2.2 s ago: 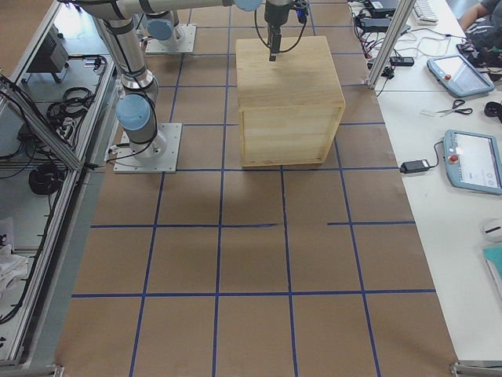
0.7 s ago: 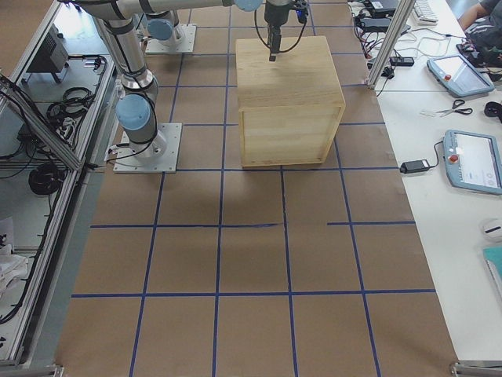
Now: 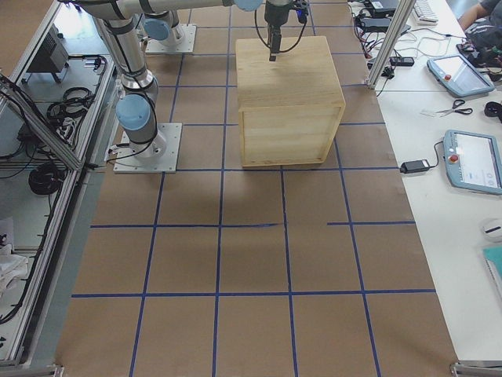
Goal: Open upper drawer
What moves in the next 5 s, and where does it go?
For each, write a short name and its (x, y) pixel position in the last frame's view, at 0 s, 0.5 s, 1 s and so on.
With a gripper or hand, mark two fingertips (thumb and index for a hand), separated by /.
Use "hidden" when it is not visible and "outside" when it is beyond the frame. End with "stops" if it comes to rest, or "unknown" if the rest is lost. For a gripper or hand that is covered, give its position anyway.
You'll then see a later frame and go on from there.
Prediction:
robot's left gripper: (275, 1)/(281, 7) (279, 19)/(286, 25) (278, 33)/(286, 38) (273, 41)/(281, 47) (273, 43)/(280, 49) (272, 45)/(279, 51) (271, 46)/(278, 52) (271, 47)/(277, 53) (272, 48)/(278, 54) stops

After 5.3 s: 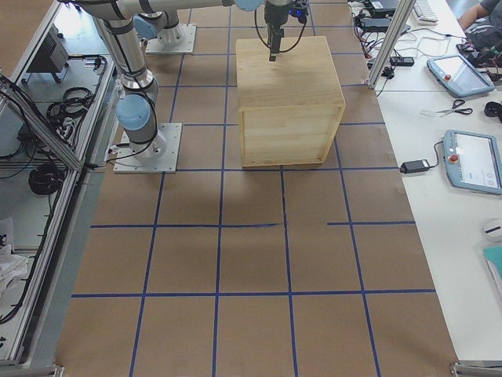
wooden upper drawer: hidden hidden hidden hidden hidden hidden (282, 65) (281, 62) (281, 59) stops
robot's left gripper: (275, 49)/(281, 56) (275, 50)/(281, 57) (275, 50)/(280, 57) (277, 48)/(281, 55) (278, 44)/(282, 51) (281, 42)/(284, 49) (284, 39)/(288, 45) (287, 33)/(290, 40) (288, 30)/(292, 36) stops

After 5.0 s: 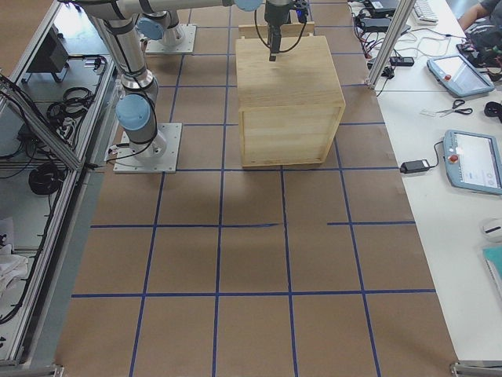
hand on the left: outside outside outside (48, 19)/(44, 24) (15, 18)/(13, 24) outside outside outside outside outside outside
hand on the right: outside outside outside (68, 63)/(73, 69) (25, 82)/(30, 88) outside outside outside outside outside outside
robot's left gripper: (286, 28)/(289, 35) (286, 25)/(289, 32) (287, 23)/(289, 30) (283, 17)/(285, 25) (279, 7)/(280, 15) outside outside outside outside stops

